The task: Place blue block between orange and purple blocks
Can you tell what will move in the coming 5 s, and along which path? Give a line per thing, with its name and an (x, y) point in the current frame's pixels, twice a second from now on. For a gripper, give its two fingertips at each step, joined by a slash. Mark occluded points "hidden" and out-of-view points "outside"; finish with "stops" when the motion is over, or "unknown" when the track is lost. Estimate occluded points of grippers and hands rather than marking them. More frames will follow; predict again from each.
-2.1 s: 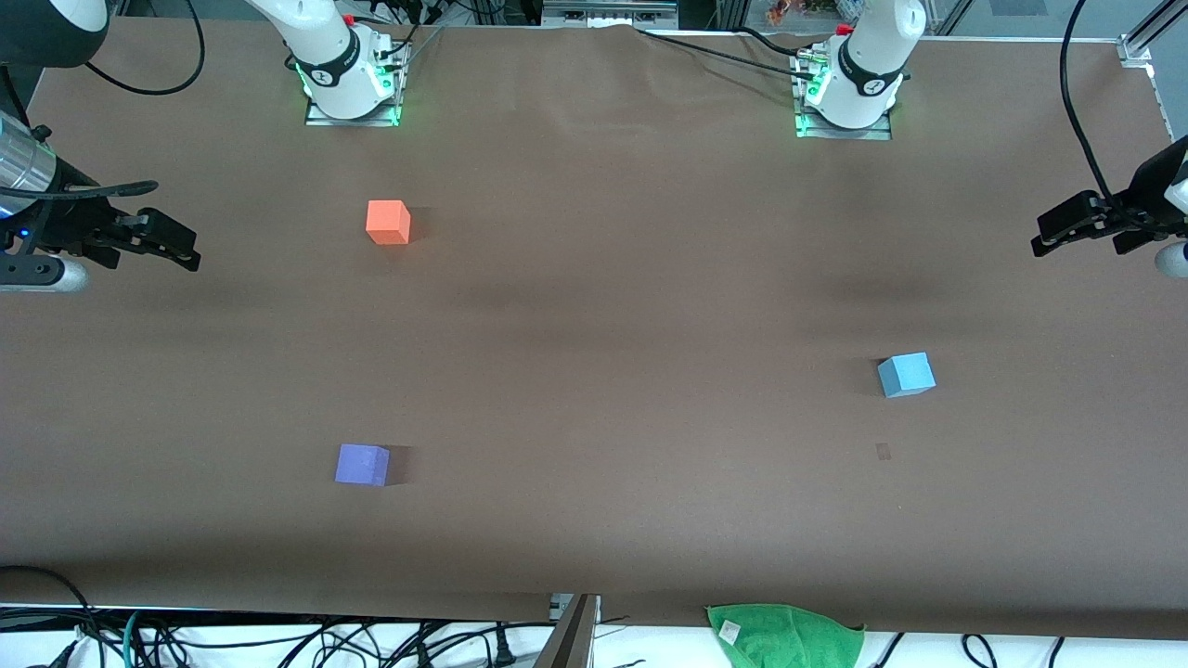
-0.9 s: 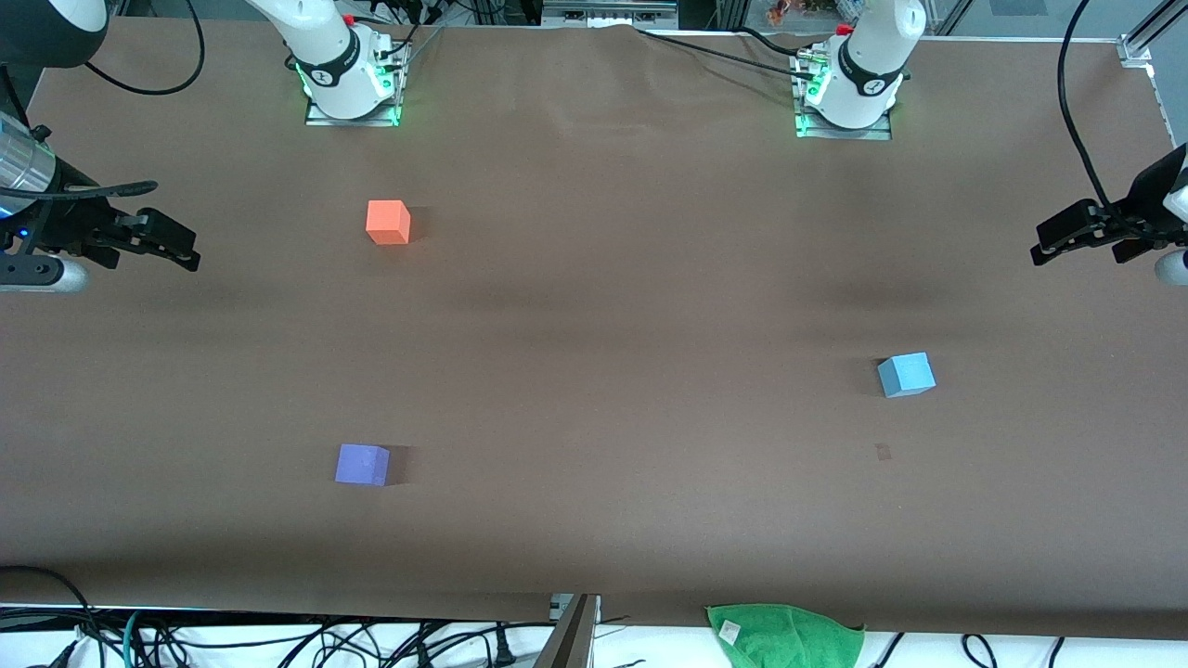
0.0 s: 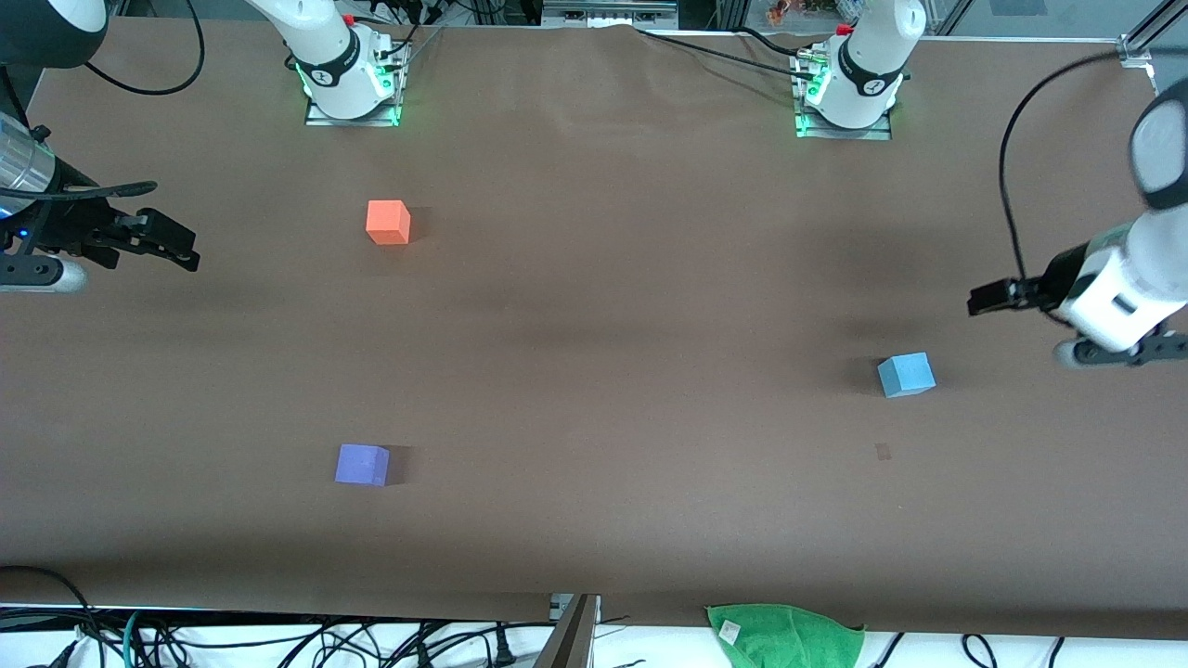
light blue block: (906, 375) (906, 375) (906, 375) (906, 375) (895, 374) (844, 369) (791, 362) (660, 335) (561, 306) (533, 299) (523, 297)
robot's left gripper: (973, 307)/(1038, 302) (919, 352)/(974, 345) (896, 366)/(946, 358) (893, 373)/(940, 363) (888, 372)/(921, 366) (891, 384)/(921, 378) (778, 352)/(811, 350) (639, 322)/(673, 321) (540, 293)/(572, 293) (511, 290)/(542, 287) (504, 288)/(540, 285)
robot's right gripper: (120, 262)/(192, 264) (119, 262)/(192, 264) (119, 262)/(192, 264) (119, 262)/(192, 264) (119, 262)/(192, 264) (119, 263)/(191, 265) (118, 263)/(190, 266) (118, 263)/(190, 266) (124, 268)/(196, 270) (142, 282)/(212, 284) (145, 283)/(215, 285)

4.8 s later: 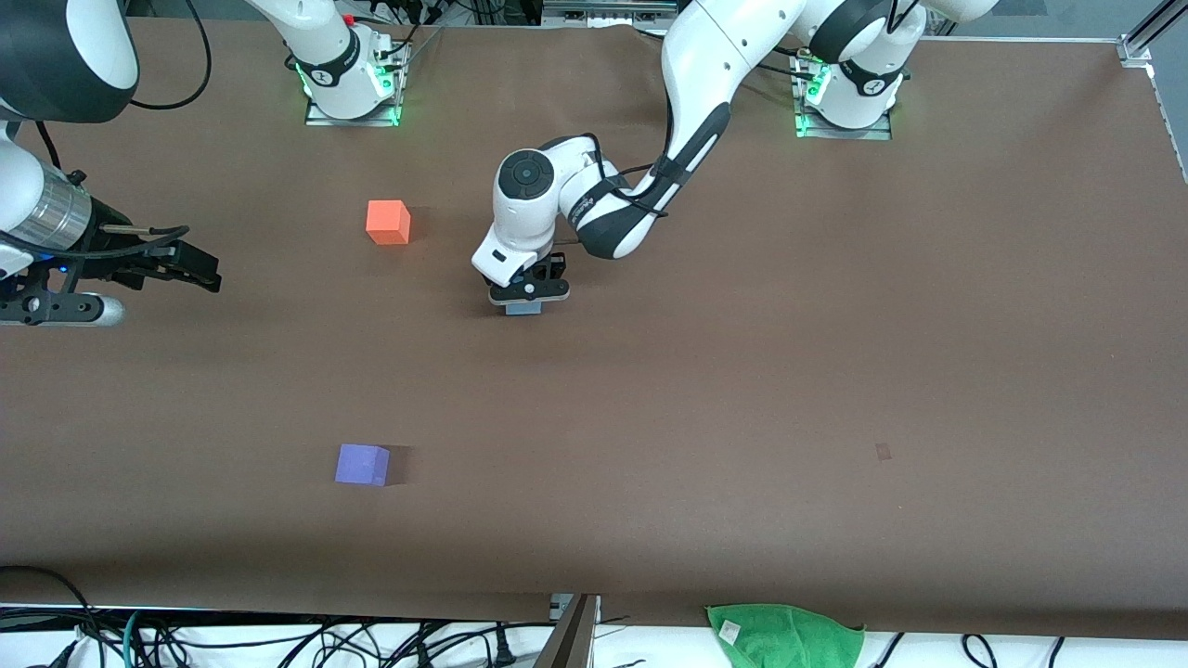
robot's left gripper: (506, 286)/(537, 284) (499, 299)/(547, 295) (533, 334)/(586, 323) (598, 291)/(662, 285) (755, 233)/(831, 235) (907, 215)/(982, 212) (957, 200)/(1033, 199) (949, 209)/(1025, 208) (968, 230)/(1041, 227) (985, 228)/(1061, 225) (973, 230)/(1049, 227)
robot's right gripper: (145, 282)/(214, 285) (146, 283)/(216, 285) (177, 287)/(246, 286) (246, 305)/(311, 302) (344, 327)/(405, 326) (426, 320)/(483, 321) (475, 320)/(528, 324) (490, 317)/(540, 327) (487, 306)/(536, 315) (492, 293)/(540, 300) (494, 292)/(542, 299)

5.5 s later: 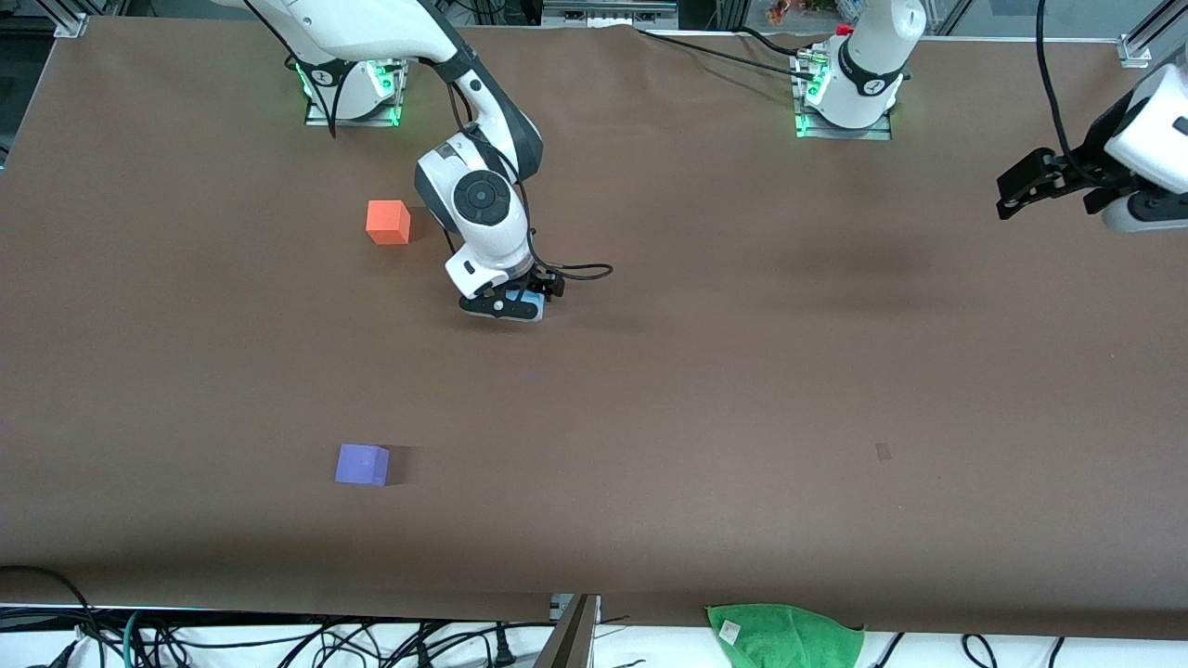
light blue block: (523, 297) (523, 297) (516, 311) (468, 319) (412, 325) (375, 328) stops
robot's left gripper: (1004, 211)/(1085, 205) (1022, 205)/(1106, 198) (1021, 182)/(1105, 175) (1008, 213)/(1089, 207) (1009, 227)/(1090, 220) (1018, 241)/(1101, 233) (1021, 245)/(1101, 237) (1021, 257)/(1100, 249) stops
robot's right gripper: (500, 291)/(546, 297) (505, 293)/(541, 298) (506, 304)/(534, 307) (406, 327)/(437, 328) (353, 327)/(383, 327) (358, 327)/(388, 327) (357, 329)/(392, 329) (307, 338)/(361, 336) (197, 319)/(260, 316) (157, 270)/(226, 264) (91, 227)/(165, 223)

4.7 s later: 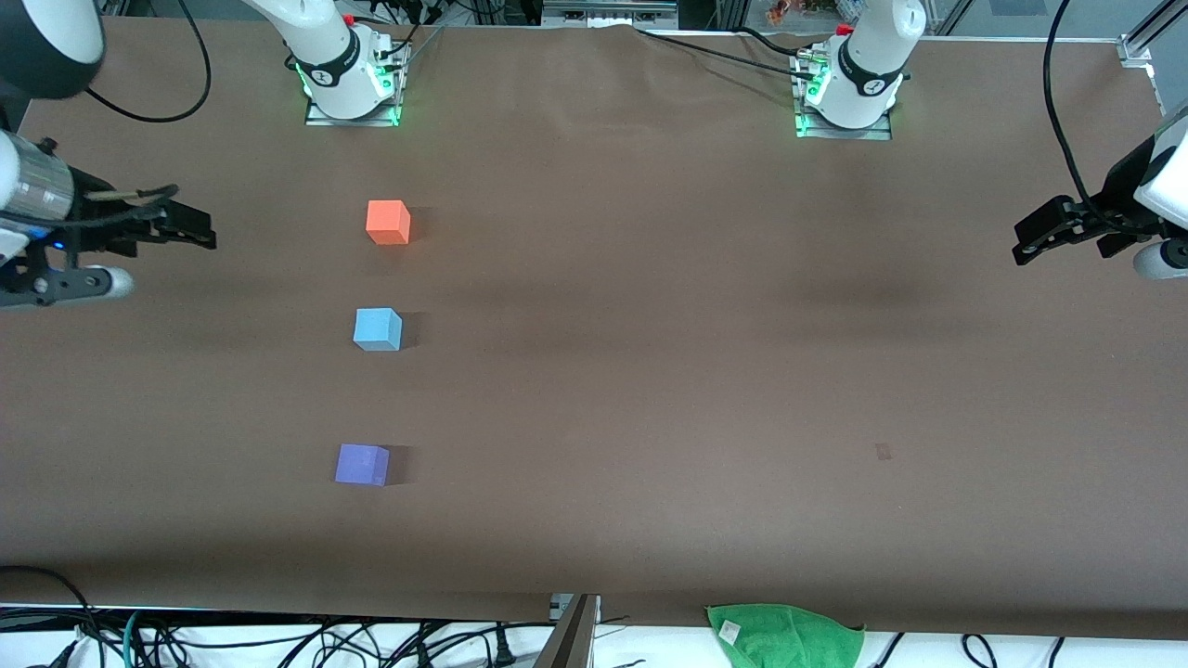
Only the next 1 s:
robot's right gripper: (139, 249)/(211, 242) (78, 225)/(151, 220) (101, 222)/(175, 215)

